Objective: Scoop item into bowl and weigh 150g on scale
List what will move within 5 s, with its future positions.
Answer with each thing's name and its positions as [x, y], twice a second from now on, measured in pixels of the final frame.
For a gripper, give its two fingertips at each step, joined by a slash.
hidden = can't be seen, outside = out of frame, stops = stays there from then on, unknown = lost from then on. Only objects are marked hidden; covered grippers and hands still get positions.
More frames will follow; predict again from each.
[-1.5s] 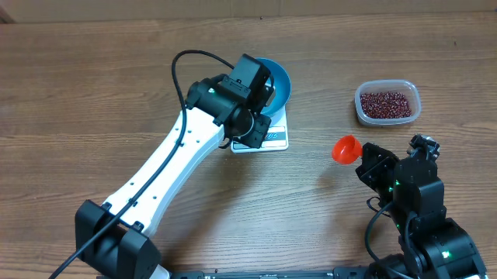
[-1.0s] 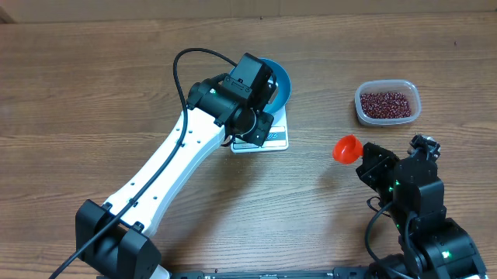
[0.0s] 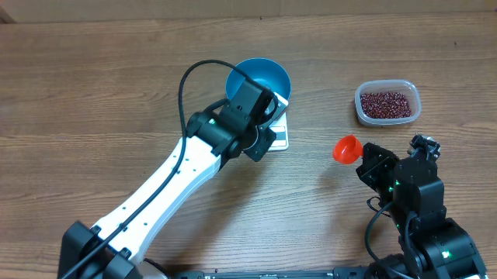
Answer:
robot's left gripper: [260, 134]/[260, 134] [262, 136]/[262, 136] [265, 141]/[265, 141] [268, 138]/[268, 139] [270, 137]/[270, 138] [267, 136]/[267, 136] stops

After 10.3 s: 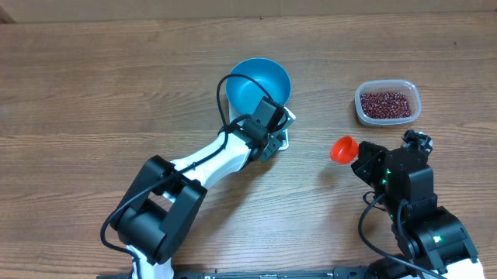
robot's left gripper: [266, 136]/[266, 136] [265, 136]/[265, 136] [263, 149]/[263, 149] [245, 130]/[272, 159] [211, 124]/[248, 146] [201, 120]/[241, 142] [212, 124]/[249, 148] [201, 138]/[239, 161] stops

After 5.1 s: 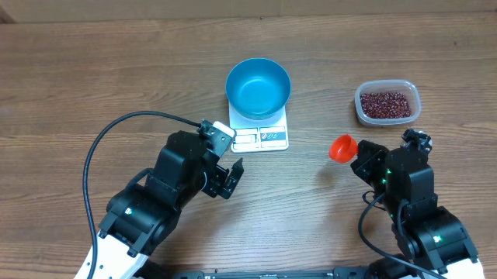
orange measuring scoop: [347, 150] [343, 150] [358, 141] [376, 128] [398, 111] hidden [402, 104] [400, 107] [400, 108] [397, 109] [394, 108]
robot's right gripper: [363, 145]/[363, 145] [360, 144]/[360, 144] [369, 135]/[369, 135] [387, 113]/[387, 113] [408, 85]/[409, 86] [409, 78]/[409, 78] [406, 82]/[407, 82] [405, 89]/[405, 89] [405, 91]/[405, 91] [394, 96]/[394, 96] [392, 97]/[392, 97]

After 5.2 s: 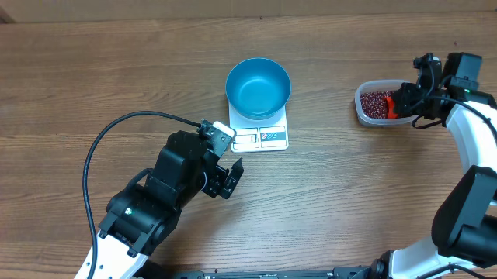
robot's right gripper: [394, 97]/[394, 97] [393, 97]/[393, 97] [389, 96]/[389, 96] [394, 97]/[394, 97] [398, 99]/[398, 99] [395, 101]/[395, 101] [399, 103]/[399, 103] [401, 103]/[401, 103] [404, 101]/[404, 101] [409, 99]/[409, 99] [408, 98]/[408, 98]

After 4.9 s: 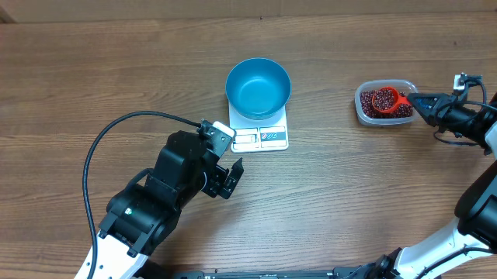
orange measuring scoop: [389, 100] [386, 99] [379, 98] [354, 95] [328, 94] [305, 86] [281, 80] [271, 75] [268, 74] [268, 72] [269, 70]
portion of red beans: [384, 99] [380, 99] [372, 96] [347, 95] [321, 95] [299, 88] [275, 82] [265, 76] [262, 77] [260, 89] [258, 96]
robot's right gripper: [408, 97]/[408, 97] [405, 98]/[405, 98] [402, 95]/[402, 95] [370, 93]/[370, 93] [349, 90]/[349, 90] [322, 78]/[322, 78] [297, 72]/[297, 72] [288, 66]/[288, 66] [282, 68]/[282, 68] stops

